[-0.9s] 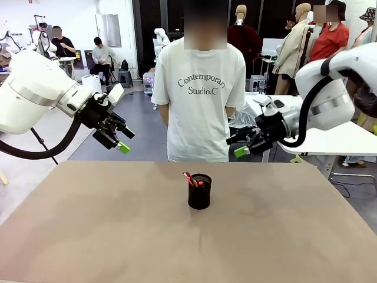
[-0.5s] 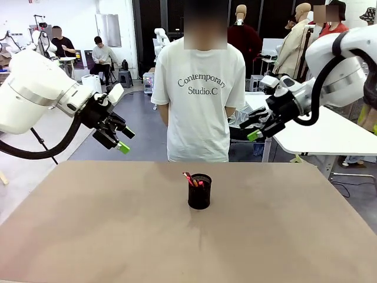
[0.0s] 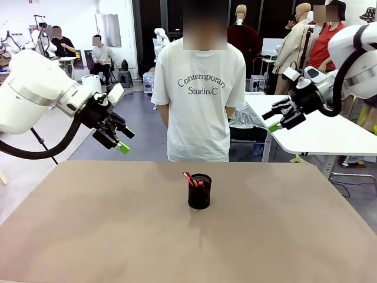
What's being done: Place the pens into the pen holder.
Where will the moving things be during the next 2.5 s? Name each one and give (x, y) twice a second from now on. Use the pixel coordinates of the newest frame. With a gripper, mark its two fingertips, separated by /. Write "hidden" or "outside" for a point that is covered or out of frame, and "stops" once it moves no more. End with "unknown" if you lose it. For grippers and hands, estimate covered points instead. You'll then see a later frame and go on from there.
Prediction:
robot's right gripper: (266, 118)/(271, 128) (274, 118)/(278, 128) stops

